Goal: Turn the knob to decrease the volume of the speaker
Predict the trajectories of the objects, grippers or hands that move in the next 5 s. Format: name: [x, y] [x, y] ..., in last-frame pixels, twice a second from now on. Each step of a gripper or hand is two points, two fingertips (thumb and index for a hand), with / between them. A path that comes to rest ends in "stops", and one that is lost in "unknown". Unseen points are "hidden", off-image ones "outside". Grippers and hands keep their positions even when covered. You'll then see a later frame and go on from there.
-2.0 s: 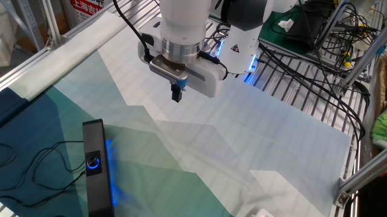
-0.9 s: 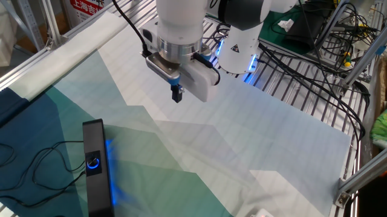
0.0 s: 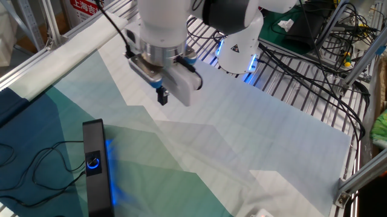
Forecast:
black soundbar speaker: [98, 171] [98, 171] [98, 171] [106, 169] [135, 162] [152, 158] stops
blue-lit volume knob: [93, 162] [93, 162] [93, 162] [101, 160] [133, 152] [152, 146] stops
human hand: outside outside [127, 200]/[95, 209] [120, 187]/[91, 201] [144, 183]/[111, 193] [162, 181]/[126, 195] outside outside outside outside outside
gripper: [162, 102]/[162, 102] [147, 105]/[147, 105] [145, 104]/[145, 104] [146, 104]/[146, 104] [146, 104]/[146, 104] [147, 105]/[147, 105] [148, 105]/[148, 105] [148, 112]/[148, 112] [148, 117]/[148, 117] [149, 120]/[149, 120] [147, 126]/[147, 126]

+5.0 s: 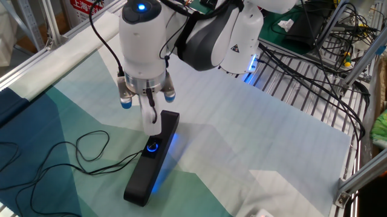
gripper: [147, 126]/[147, 126] [149, 129]/[149, 129] [152, 134]/[152, 134] [152, 134]/[152, 134] [151, 136]/[151, 136] [151, 136]/[151, 136] [152, 136]/[152, 136] [153, 137]/[153, 137] [153, 143]/[153, 143] stops

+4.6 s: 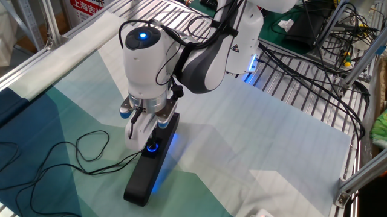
gripper: [152, 144]/[152, 144] [152, 146]/[152, 146] [152, 146]/[152, 146] [152, 146]/[152, 146] [157, 136]/[146, 157] [156, 138]/[146, 160] stops

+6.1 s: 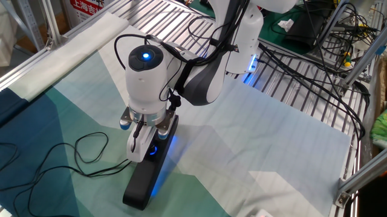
gripper: [155, 138]/[146, 161] [150, 147]/[148, 152] [152, 146]/[151, 151] stops

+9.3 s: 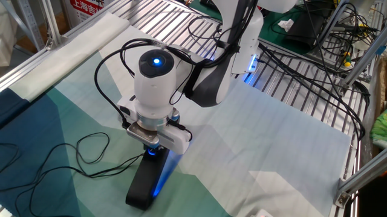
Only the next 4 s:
gripper: [149, 150]/[154, 153] [149, 150]/[154, 153] [149, 150]/[154, 153] [146, 145]/[170, 155] [147, 134]/[171, 146] [145, 128]/[170, 140] [141, 116]/[166, 129] [137, 110]/[162, 124] [137, 110]/[162, 123]

